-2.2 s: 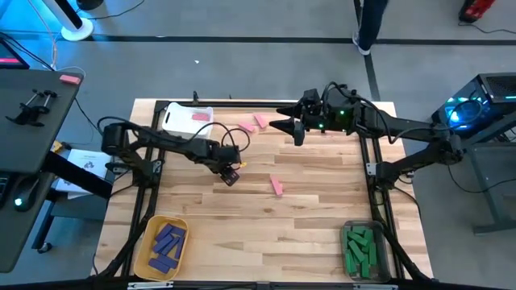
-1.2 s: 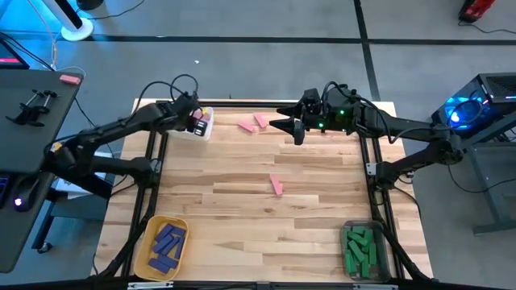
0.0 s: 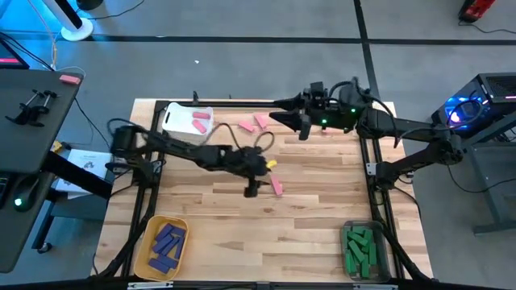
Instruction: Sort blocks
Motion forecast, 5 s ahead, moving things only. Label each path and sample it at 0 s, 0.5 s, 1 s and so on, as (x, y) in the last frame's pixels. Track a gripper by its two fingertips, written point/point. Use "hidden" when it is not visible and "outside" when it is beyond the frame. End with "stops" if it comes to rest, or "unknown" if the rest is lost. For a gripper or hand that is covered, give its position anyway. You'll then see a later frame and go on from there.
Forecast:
pink block: (277, 186) (277, 186) (276, 187) (241, 172) (216, 165) (218, 168) (220, 171) hidden hidden hidden (195, 122)
robot's left gripper: (269, 171)/(268, 183) (278, 187)/(278, 187) (272, 181)/(272, 181) (236, 166)/(236, 166) (225, 153)/(225, 153) (222, 159)/(220, 166) (222, 165)/(217, 175) (219, 168)/(214, 177) (222, 155)/(222, 157) (194, 101)/(197, 103) (194, 101)/(204, 107)

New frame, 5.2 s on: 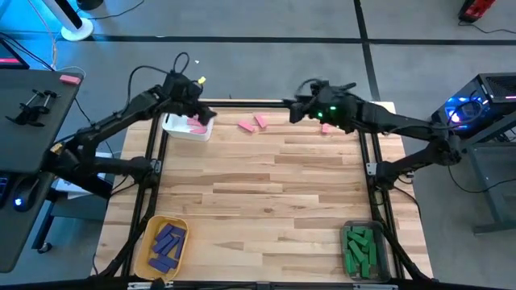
pink block: (326, 127) hidden hidden hidden (284, 160) (282, 160) (280, 160) (279, 160) stops
robot's left gripper: (207, 108)/(215, 113) (221, 124)/(225, 128) (224, 122)/(226, 126) (224, 123)/(226, 126) (224, 122)/(226, 126) (224, 123)/(226, 126) stops
robot's right gripper: (283, 99)/(292, 96) (320, 129)/(320, 129) (329, 126)/(329, 126) (326, 131)/(326, 131) (292, 153)/(292, 153) (279, 153)/(279, 153) (292, 165)/(292, 165) (269, 160)/(269, 160) (269, 154)/(269, 154) (278, 159)/(279, 149) (280, 162)/(280, 155)

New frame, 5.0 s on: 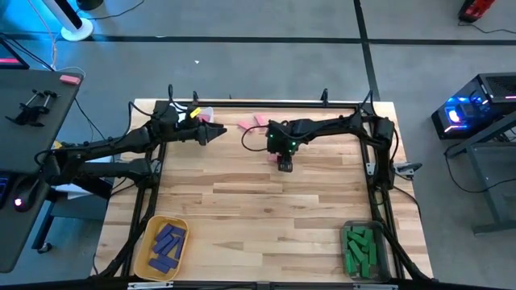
pink block: (276, 159) (271, 153) (265, 162) (263, 166) (262, 169) hidden hidden (196, 122) hidden hidden hidden
pink block: (260, 121) (260, 121) (260, 121) (260, 121) (260, 121) (260, 121) (260, 121) (260, 121) (260, 121) (258, 121) (258, 133)
robot's left gripper: (224, 127)/(227, 130) (228, 129)/(231, 141) (256, 150)/(252, 165) (270, 164)/(265, 177) (267, 168)/(267, 170) (235, 147)/(235, 149) (183, 128)/(184, 129) (187, 125)/(196, 129) (227, 122)/(230, 128) (229, 131)/(233, 138) (230, 132)/(233, 138)
robot's right gripper: (280, 162)/(280, 155) (276, 154)/(276, 154) (271, 164)/(271, 164) (269, 170)/(269, 170) (268, 170)/(268, 169) (265, 147)/(267, 142) (268, 138)/(272, 133) (267, 133)/(271, 128) (263, 123)/(271, 121) (260, 125)/(268, 122) (267, 127)/(267, 126)

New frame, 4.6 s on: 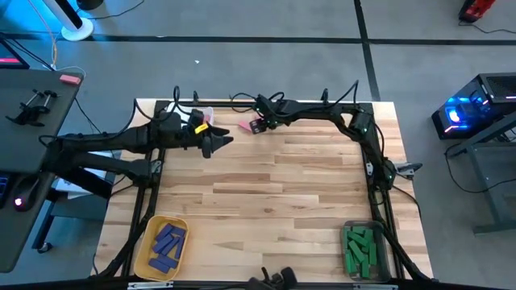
pink block: (258, 122) (258, 136) (259, 150) (258, 163) (256, 168) (254, 168) hidden (199, 123) stops
robot's left gripper: (229, 132)/(233, 138) (231, 131)/(233, 138) (230, 133)/(233, 143) (250, 152)/(247, 166) (259, 159)/(256, 171) (257, 166)/(257, 168) (231, 138)/(231, 139) (187, 123)/(188, 124) (185, 121)/(193, 124) (216, 114)/(224, 119) (244, 121)/(249, 128)
robot's right gripper: (260, 126)/(269, 124) (271, 128)/(271, 128) (268, 137)/(268, 137) (271, 166)/(271, 166) (267, 171)/(267, 171) (265, 171)/(265, 170) (268, 163)/(271, 155) (269, 154)/(274, 145) (270, 155)/(274, 146) (261, 141)/(266, 133) (259, 147)/(264, 139)

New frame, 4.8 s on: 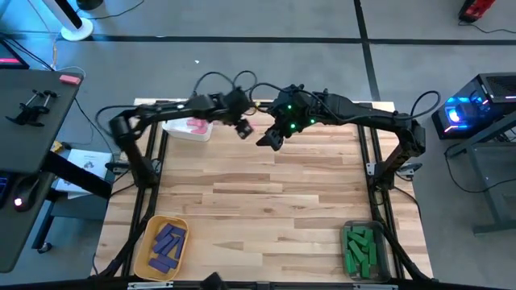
pink block: (246, 126) hidden hidden (248, 127) (246, 135) (248, 159) (253, 171) (256, 171) (256, 171) (256, 171) (246, 169)
robot's left gripper: (238, 117)/(244, 125) (244, 128)/(248, 135) (240, 125)/(241, 126) (243, 126)/(243, 126) (245, 127)/(245, 127) (232, 157)/(232, 157) (253, 168)/(253, 168) (254, 160)/(254, 162) (258, 165)/(255, 176) (255, 165)/(252, 176) (246, 169)/(246, 171)
robot's right gripper: (259, 142)/(265, 135) (259, 151)/(264, 143) (258, 149)/(263, 142) (256, 147)/(261, 139) (255, 148)/(261, 141) (257, 150)/(262, 142) (256, 151)/(261, 143) (256, 159)/(260, 150) stops

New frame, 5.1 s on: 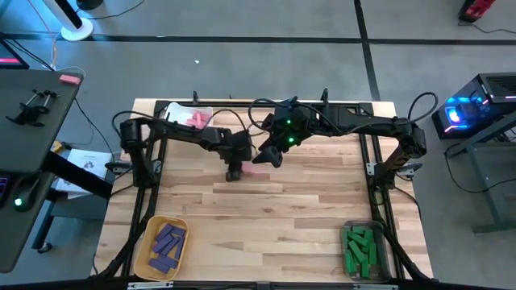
pink block: (244, 168) (204, 122) (196, 122) hidden (196, 124) stops
robot's left gripper: (242, 168)/(242, 170) (205, 123)/(207, 124) (189, 117)/(197, 120) (219, 121)/(221, 127) (207, 141)/(207, 142) (201, 146)/(201, 146) (202, 152)/(202, 152) stops
robot's right gripper: (255, 160)/(259, 151) (254, 153)/(257, 142) (253, 152)/(256, 142) (253, 152)/(256, 142) (252, 153)/(256, 145) (271, 152)/(272, 150) (298, 162)/(298, 162) (306, 173)/(306, 173) (321, 174)/(321, 174) (317, 175)/(317, 175) (320, 171)/(320, 171)

